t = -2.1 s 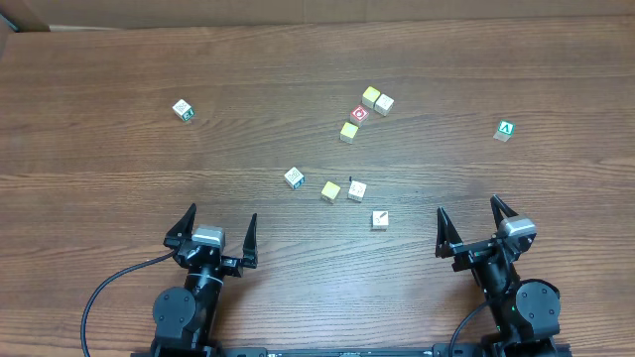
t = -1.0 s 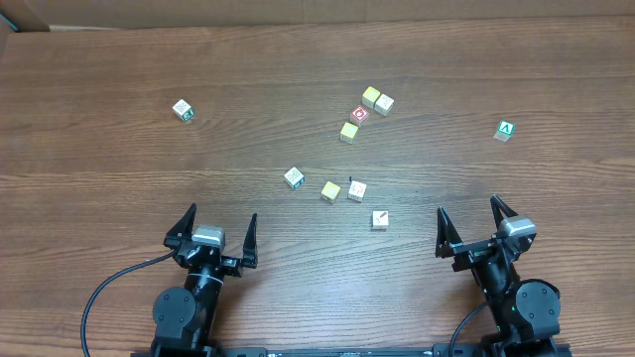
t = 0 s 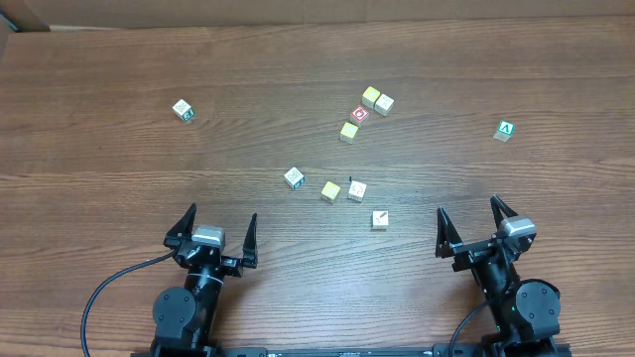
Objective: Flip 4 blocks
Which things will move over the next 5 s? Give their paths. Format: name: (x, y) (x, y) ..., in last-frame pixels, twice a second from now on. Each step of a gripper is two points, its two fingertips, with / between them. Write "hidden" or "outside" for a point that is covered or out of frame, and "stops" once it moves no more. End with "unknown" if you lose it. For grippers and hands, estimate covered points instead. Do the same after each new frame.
robot's left gripper: (198, 207)/(251, 215) (198, 207)/(251, 215) (198, 207)/(251, 215) (198, 207)/(251, 215) (207, 206)/(259, 219) (209, 183)/(260, 193) (236, 181)/(281, 179) (244, 194)/(287, 187) stops
robot's right gripper: (441, 209)/(490, 198) (441, 209)/(491, 198) (441, 209)/(491, 198) (441, 209)/(491, 198) (432, 213)/(480, 195) (408, 173)/(450, 158) (385, 177)/(425, 185) (368, 179)/(408, 180) (364, 213)/(405, 214) (375, 211)/(398, 213) (374, 222)/(388, 223)

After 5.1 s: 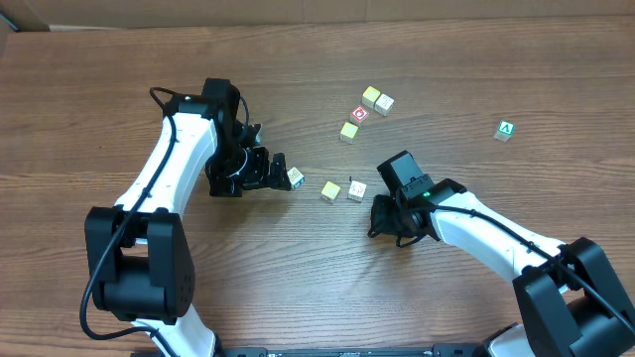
robot's left gripper: (245, 194)/(287, 187) (245, 194)/(287, 187) (244, 196)/(287, 189) (244, 195)/(287, 188) (244, 195)/(287, 188) (244, 195)/(287, 188) (268, 174)/(298, 176) (276, 166)/(299, 178) (281, 174)/(296, 183) (288, 174)/(291, 175) (287, 175)/(291, 176)
robot's right gripper: (376, 220)/(388, 222) (387, 240)/(399, 241) (373, 286)/(385, 288) (364, 282)/(376, 283) (358, 277)/(377, 278) (362, 269)/(389, 269) (369, 236)/(405, 237) (385, 275)/(419, 273) (383, 277)/(418, 275) (379, 275)/(413, 273) (401, 270)/(436, 274)

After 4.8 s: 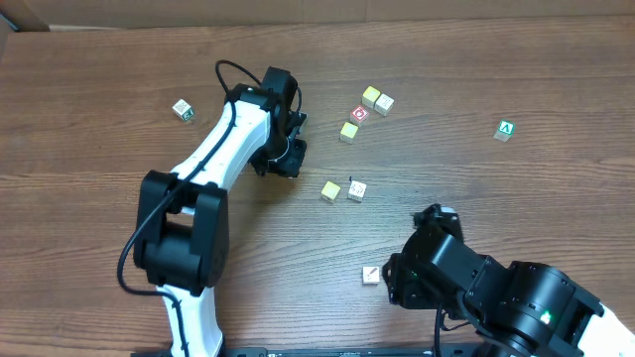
robot's left gripper: (286, 171)/(290, 172) (297, 227)/(301, 228) (331, 270)/(335, 270) (340, 277)/(344, 277) (348, 285)/(352, 285) (342, 284)/(357, 283) (351, 277)/(358, 277) (349, 272)/(355, 272) (342, 271)/(358, 269) (343, 267)/(359, 266) (330, 239)/(339, 238)
robot's right gripper: (386, 273)/(420, 273) (412, 273)/(447, 277) (412, 272)/(448, 277) (413, 274)/(448, 279) (411, 276)/(447, 281) (410, 277)/(446, 282) stops

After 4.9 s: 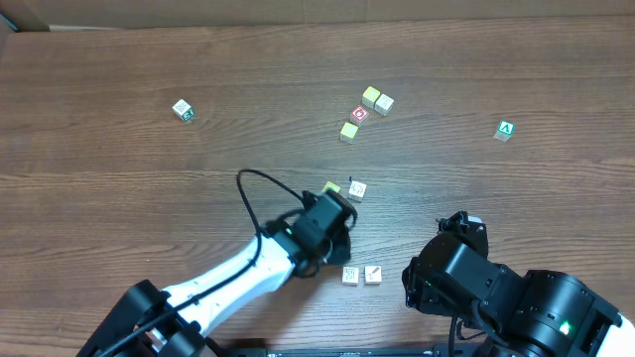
robot's left gripper: (331, 247)/(346, 246) (316, 263)/(316, 263) (334, 278)/(334, 278) (338, 280)/(338, 280) (341, 281)/(341, 281) (344, 282)/(344, 282) (347, 279)/(347, 279) (343, 271)/(344, 271) (347, 268)/(347, 268) (346, 268)/(346, 268) (323, 242)/(349, 245)
robot's right gripper: (406, 277)/(442, 282) (406, 277)/(442, 282) (405, 278)/(441, 284) (405, 279)/(441, 284) (406, 280)/(443, 285) (409, 283)/(446, 288) (409, 285)/(446, 290) (408, 286)/(446, 291) (404, 284)/(443, 289) (397, 281)/(435, 286) (393, 279)/(439, 285)

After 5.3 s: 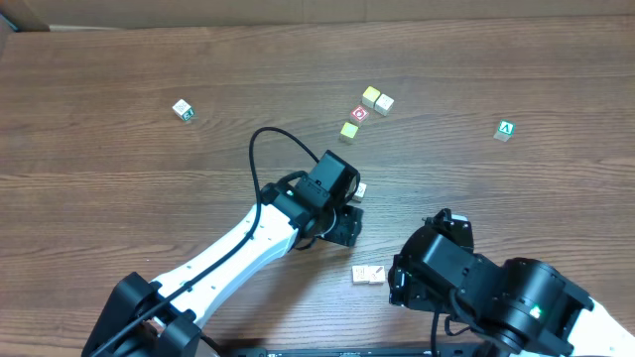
yellow block: hidden hidden (331, 192) (332, 192) (333, 191) (333, 192) (327, 200) (310, 229) (292, 268) hidden hidden
robot's left gripper: (326, 219)/(356, 227) (300, 199)/(336, 191) (316, 206)/(339, 187) (327, 195)/(340, 182) (320, 195)/(334, 180) (323, 196)/(337, 182) (331, 187)/(333, 185) (291, 235)/(293, 234) (294, 267)/(296, 267) (247, 281)/(248, 279) (287, 261)/(289, 261)
robot's right gripper: (392, 277)/(440, 284) (403, 281)/(458, 288) (402, 284)/(457, 291) (404, 286)/(459, 293) (405, 286)/(460, 293) (405, 287)/(460, 294) (405, 287)/(460, 294) (406, 287)/(461, 294) stops

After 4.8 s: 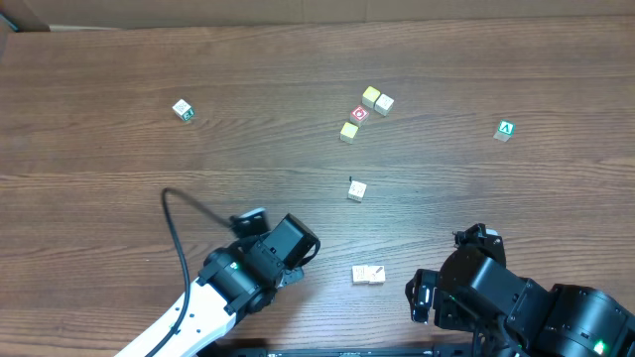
robot's left gripper: (275, 263)/(277, 262) (305, 264)/(307, 264) (323, 272)/(325, 272) (332, 275)/(334, 275) (335, 273)/(337, 274) (327, 272)/(343, 273) (328, 268)/(343, 269) (329, 263)/(345, 264) (332, 260)/(347, 261) (336, 261)/(350, 261) (339, 265)/(350, 266)

